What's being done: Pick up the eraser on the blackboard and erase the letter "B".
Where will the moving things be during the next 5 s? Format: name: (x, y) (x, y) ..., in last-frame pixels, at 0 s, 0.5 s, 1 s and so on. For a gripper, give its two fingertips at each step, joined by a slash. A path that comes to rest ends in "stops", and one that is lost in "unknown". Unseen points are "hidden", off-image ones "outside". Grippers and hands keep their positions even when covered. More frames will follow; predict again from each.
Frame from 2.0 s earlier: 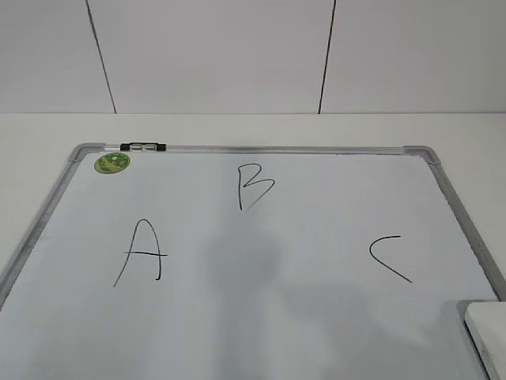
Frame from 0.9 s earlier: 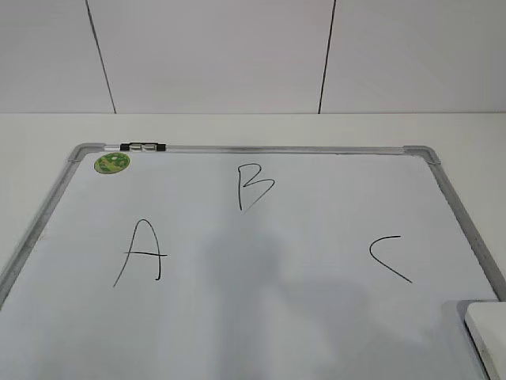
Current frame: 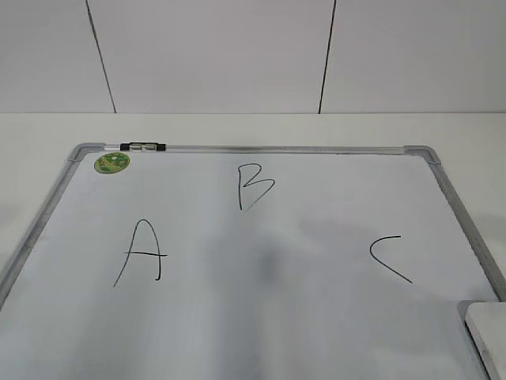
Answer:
robot's left gripper: outside outside (3, 202)/(24, 203) (45, 202)/(63, 205) (56, 214)/(73, 217) (59, 217)/(73, 219) (61, 218)/(72, 219) (56, 220)/(74, 222) (52, 225)/(70, 228) (51, 215)/(70, 216) (53, 222)/(70, 223)

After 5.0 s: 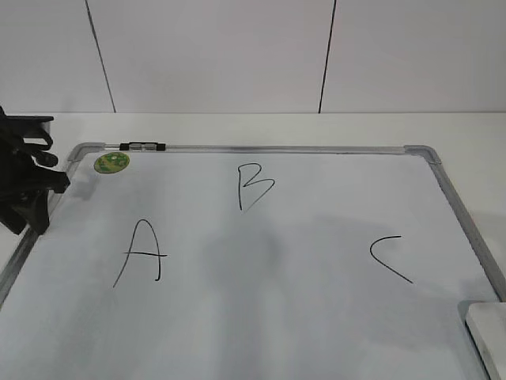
robot's right gripper: outside outside outside outside outside outside outside outside outside (503, 349)/outside (493, 373)/outside

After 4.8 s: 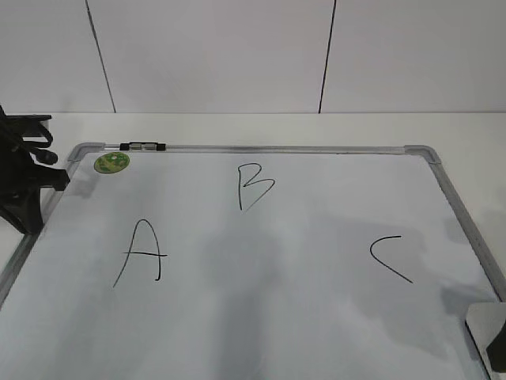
white eraser: (503, 350) (503, 350) (503, 350) (504, 320) (483, 255) (397, 197) (310, 172) (277, 177) (258, 183) (231, 196) (290, 170)
robot's right gripper: (496, 365)/outside outside outside (500, 377)/outside (503, 264)/outside (367, 185)/(411, 182) (284, 170)/(318, 165) (258, 182)/(291, 178) (235, 191)/(268, 185) (213, 200)/(247, 193) (292, 169)/(324, 171)

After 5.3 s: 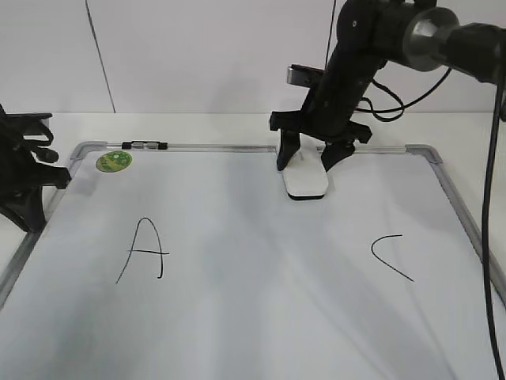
white eraser: (302, 167) (219, 191) (263, 166) (269, 167) (212, 192) (253, 170) (273, 166) (394, 172) (454, 236) (457, 240) (461, 243)
robot's right gripper: (282, 170)/(314, 173) (195, 196)/(230, 197) (247, 171)/(279, 174) (249, 172)/(282, 174) (189, 196)/(225, 193) (239, 172)/(271, 174) (252, 167)/(285, 168) (361, 164)/(400, 167) (429, 235)/(470, 240) (435, 226)/(475, 231) (443, 247)/(483, 251)

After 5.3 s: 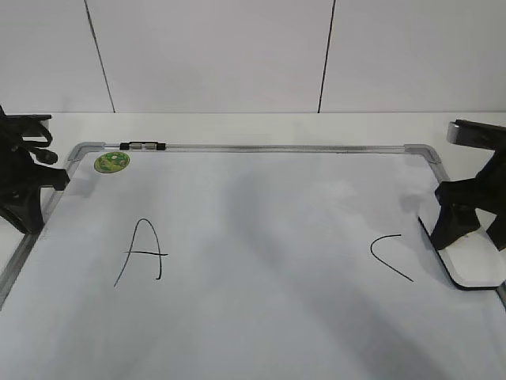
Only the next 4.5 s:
robot's left gripper: (59, 223)/(62, 223) (59, 223)/(62, 223) (58, 224)/(61, 225) (56, 225)/(61, 225) (45, 211)/(65, 212) (5, 120)/(24, 122) outside outside outside outside
robot's right gripper: (444, 248)/(484, 251) (443, 248)/(484, 252) (448, 251)/(499, 256) (448, 182)/(495, 188) (466, 146)/outside outside outside outside stops

